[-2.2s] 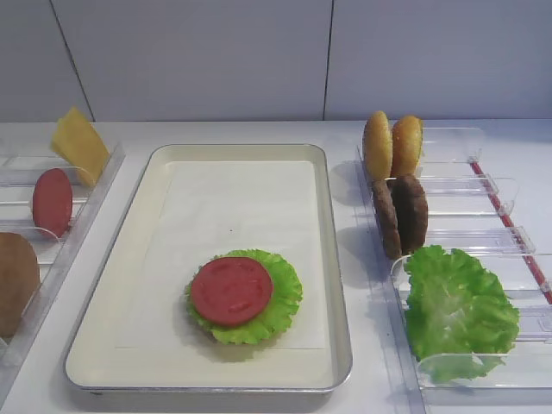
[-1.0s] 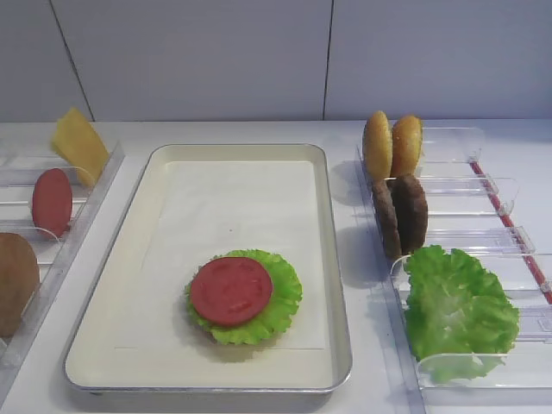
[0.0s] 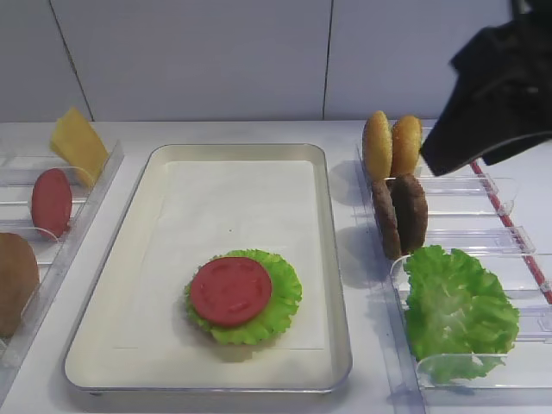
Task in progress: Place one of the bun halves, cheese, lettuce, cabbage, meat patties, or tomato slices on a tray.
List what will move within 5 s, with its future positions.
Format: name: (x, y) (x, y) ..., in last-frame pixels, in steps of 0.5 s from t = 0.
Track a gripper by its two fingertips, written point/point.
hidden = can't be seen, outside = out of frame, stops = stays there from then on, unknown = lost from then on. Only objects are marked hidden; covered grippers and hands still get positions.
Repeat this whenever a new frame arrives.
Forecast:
brown meat patty: (386, 219) (386, 219) (386, 219) (386, 219) (386, 219) (386, 219) (384, 210) (361, 171) (337, 165) (302, 207) (268, 249)
robot's right gripper: (430, 162)/(472, 154) (354, 166)/(396, 155) (361, 200)/(398, 189) (359, 186)/(390, 177) (358, 191)/(388, 183) (364, 203)/(382, 197) (370, 200)/(384, 196) (345, 142)/(360, 139) (336, 101)/(351, 99) (323, 152)/(339, 150) (265, 217)/(280, 218)

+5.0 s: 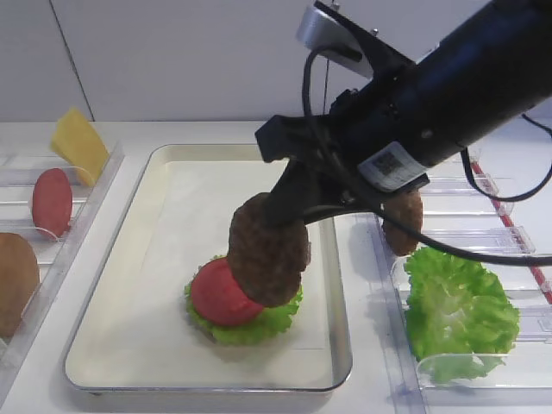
brown meat patty: (268, 249) (240, 254) (229, 268) (232, 275) (238, 281) (243, 285) (246, 287) stops
brown meat patty: (402, 216) (402, 216) (402, 216) (402, 216) (402, 216) (402, 216) (402, 216) (401, 216) (401, 216) (394, 219) (381, 223)
robot's right gripper: (265, 217)/(280, 218) (252, 217)/(262, 224) (235, 236)/(243, 244) (249, 238)/(257, 246) (251, 246)/(258, 254) (237, 232)/(270, 265) (239, 231)/(273, 261) (250, 240)/(287, 264) (250, 210)/(290, 231) (280, 140)/(326, 152) (378, 97)/(423, 91)

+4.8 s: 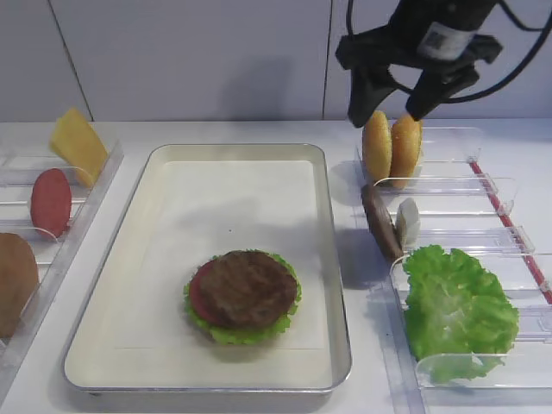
robot's right gripper: (356, 121)/(401, 117) (438, 129)/(487, 115) outside outside outside stops

